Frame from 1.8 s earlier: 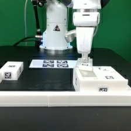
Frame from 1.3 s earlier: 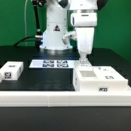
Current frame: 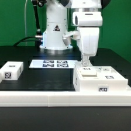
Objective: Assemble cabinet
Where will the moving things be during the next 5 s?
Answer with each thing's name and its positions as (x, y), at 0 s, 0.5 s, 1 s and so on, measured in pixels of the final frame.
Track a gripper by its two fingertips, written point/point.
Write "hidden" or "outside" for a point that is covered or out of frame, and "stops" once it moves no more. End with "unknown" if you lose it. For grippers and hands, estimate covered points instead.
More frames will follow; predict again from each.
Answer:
white cabinet door with handle: (85, 68) (86, 68) (88, 72) (89, 72) stops
gripper: (85, 65)/(84, 64) (85, 65)/(84, 65) (87, 69)/(86, 68) (89, 72)/(88, 71) (90, 74)/(87, 70) (89, 73)/(86, 66) (86, 64)/(90, 59) (84, 64)/(94, 60) (77, 65)/(98, 61) (80, 63)/(105, 61) (81, 64)/(106, 62)

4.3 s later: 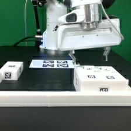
gripper: (77, 64)/(101, 61) (82, 64)/(106, 62) (84, 65)/(109, 63) (79, 69)/(102, 69) (78, 70)/(102, 69) (75, 78)/(99, 78) (76, 78)/(100, 78) (83, 78)/(107, 78) (79, 79)/(102, 79) (83, 79)/(99, 79) (89, 79)/(93, 79)

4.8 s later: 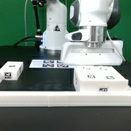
white cabinet door with handle: (90, 73) (90, 71) (89, 68) (90, 67) (90, 66) (90, 66) (91, 65) (90, 65) (88, 65) (87, 65) (86, 65)
white cabinet body: (100, 79) (99, 77) (99, 74) (100, 73) (99, 71) (99, 70) (99, 69) (99, 68) (96, 68) (95, 68) (95, 67)
gripper: (87, 79)/(94, 79) (91, 79)/(91, 79) (92, 71)/(92, 71) (93, 68)/(93, 68) (93, 62)/(93, 62) (93, 59)/(93, 59) (93, 53)/(93, 53) (93, 52)/(93, 52) (90, 50)/(90, 50) (90, 49)/(91, 49) (90, 48)/(90, 48)

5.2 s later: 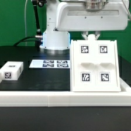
white cabinet door with handle: (86, 64) (88, 65) (88, 65) (88, 63) (88, 63) (86, 68) (83, 74) stops
white cabinet body: (95, 67) (97, 67) (97, 68) (96, 66) (96, 65) (94, 68) (92, 71) stops
gripper: (90, 46)/(90, 46) (91, 49)/(91, 49) (90, 48)/(90, 48) (91, 42)/(91, 42) (92, 43)/(92, 43) (91, 42)/(91, 42) (91, 41)/(91, 41) (82, 42)/(99, 41) (74, 44)/(100, 44) (73, 50)/(99, 50) (67, 50)/(93, 51)

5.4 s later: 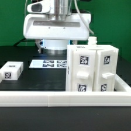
white rectangular cabinet top block: (12, 71) (12, 71) (12, 71) (12, 71) (12, 71) (12, 71) (11, 71) (13, 65) (28, 50) (46, 40) (56, 35)
gripper: (41, 54)/(66, 55) (25, 54)/(50, 55) (6, 57)/(31, 58) outside/(22, 60) outside/(22, 64) outside/(22, 69) (2, 68)/(19, 69) (3, 65)/(20, 65) (18, 47)/(35, 47) (45, 34)/(63, 35) (44, 35)/(63, 36)

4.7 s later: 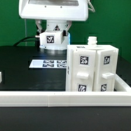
white rectangular cabinet top block: (52, 37) (58, 33) (76, 25) (87, 24) (89, 29) (92, 33) (96, 35) (95, 37) (94, 37) stops
gripper: (44, 35)/(62, 36) (48, 33)/(66, 34) (70, 21)/(90, 22) (78, 22)/(99, 23) (77, 26)/(98, 27) (78, 29)/(100, 30) (82, 33)/(104, 34) (82, 34)/(104, 35) (82, 34)/(104, 35) (82, 34)/(105, 35) (86, 34)/(107, 36)

